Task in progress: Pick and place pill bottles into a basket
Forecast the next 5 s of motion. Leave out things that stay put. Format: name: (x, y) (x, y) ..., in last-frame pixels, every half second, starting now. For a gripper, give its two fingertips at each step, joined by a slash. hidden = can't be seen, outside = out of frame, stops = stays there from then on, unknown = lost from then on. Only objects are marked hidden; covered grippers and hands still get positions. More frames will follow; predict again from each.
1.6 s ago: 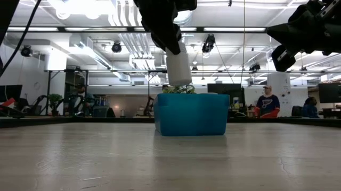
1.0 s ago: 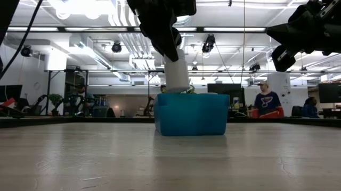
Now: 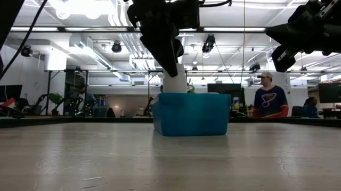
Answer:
white pill bottle: (175, 86) (174, 95) (174, 103) (175, 106) (176, 109) (176, 111) stops
robot's left gripper: (179, 78)/(176, 75) (180, 86)/(178, 83) (179, 96)/(177, 93) (180, 98)/(178, 96) (182, 102)/(180, 100) (182, 103)/(180, 101) (183, 103)/(180, 101) (183, 103)/(180, 101) (183, 103)/(180, 101) (183, 103)/(180, 101) (185, 101)/(182, 98)

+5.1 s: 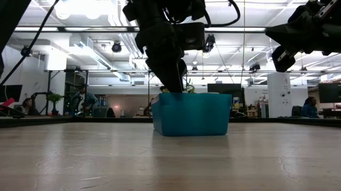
robot's left gripper: (185, 101)/(182, 98) (186, 90)/(183, 86) (196, 49)/(195, 42) (181, 7)/(181, 6) outside (131, 1)/(131, 1) (104, 15)/(104, 15) (97, 33)/(97, 33) (86, 53)/(86, 53) (80, 38)/(80, 38) (72, 38)/(72, 38)
robot's right gripper: (265, 33)/(265, 33) (264, 34)/(264, 34) (264, 33)/(264, 33) (264, 23)/(264, 23) (267, 8)/(267, 8) (270, 12)/(270, 12) (275, 28)/(275, 28) (276, 41)/(276, 41) (281, 49)/(281, 49) (277, 33)/(277, 33) (277, 37)/(277, 37)

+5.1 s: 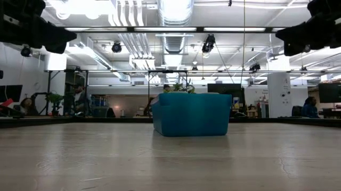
robot's left gripper: (72, 37)/(72, 37) (71, 39)/(71, 39) (74, 45)/(74, 45) (77, 48)/(77, 48) stops
robot's right gripper: (276, 35)/(276, 35) (276, 42)/(276, 42) (276, 49)/(276, 49) (276, 51)/(276, 51) (271, 43)/(271, 43) (270, 43)/(270, 43) (271, 43)/(271, 43) (271, 45)/(271, 45) stops

